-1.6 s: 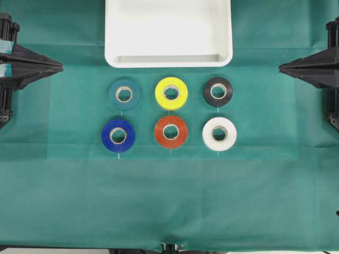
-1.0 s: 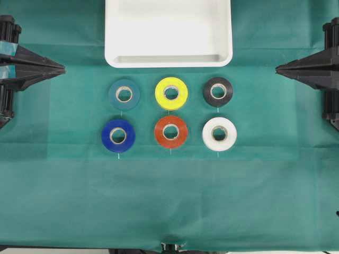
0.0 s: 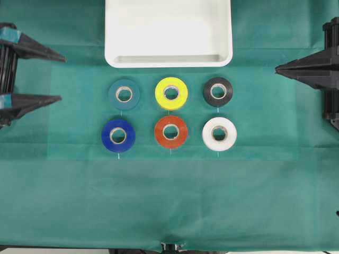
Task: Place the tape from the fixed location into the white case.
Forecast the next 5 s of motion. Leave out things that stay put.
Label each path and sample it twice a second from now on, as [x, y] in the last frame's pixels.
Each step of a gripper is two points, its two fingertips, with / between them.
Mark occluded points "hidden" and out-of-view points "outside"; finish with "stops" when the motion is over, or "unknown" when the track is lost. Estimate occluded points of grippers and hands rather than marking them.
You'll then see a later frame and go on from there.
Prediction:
robot's left gripper: [67, 56]/[60, 105] [65, 85]/[50, 134] [65, 86]/[51, 134] [84, 90]/[70, 139] [121, 99]/[108, 148] [118, 102]/[106, 149] [117, 109]/[108, 152] [111, 110]/[102, 152] [111, 109]/[102, 152] [114, 111]/[105, 152] [116, 121]/[107, 160]

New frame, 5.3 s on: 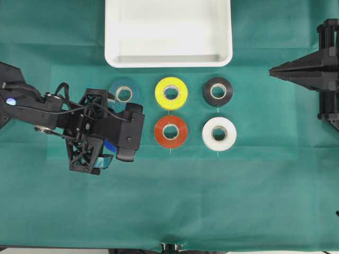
robot's left gripper: [119, 124]/[111, 161] [122, 131]/[113, 166] [120, 131]/[113, 166] [120, 132]/[113, 165] [118, 140]/[113, 159] [116, 146]/[114, 154] [117, 146]/[116, 155] [112, 144]/[110, 153] [110, 145]/[107, 155] [106, 144]/[103, 155] [106, 144]/[103, 155]

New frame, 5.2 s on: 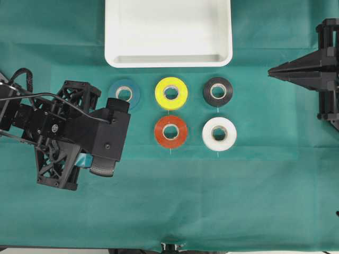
blue tape roll: hidden hidden [108, 88] [113, 46] [125, 27] [143, 19] [170, 14] [175, 13] [171, 17] [165, 21] [161, 25]
robot's left gripper: [106, 144]/[103, 155] [106, 143]/[103, 154] [115, 104]/[113, 115] [117, 53]/[117, 64] [115, 30]/[115, 41] [141, 25]/[141, 36] [177, 19]/[177, 30] [179, 18]/[179, 29] [175, 29]/[175, 39] [170, 31]/[170, 40] [166, 33]/[166, 42]

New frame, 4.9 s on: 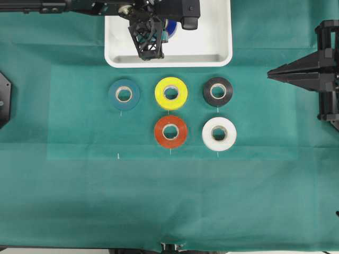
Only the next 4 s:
robot's left gripper: [166, 32]/[167, 40] [166, 34]/[166, 42] [165, 24]/[166, 52] [162, 20]/[163, 50] [160, 14]/[160, 46] [160, 9]/[159, 44] stops

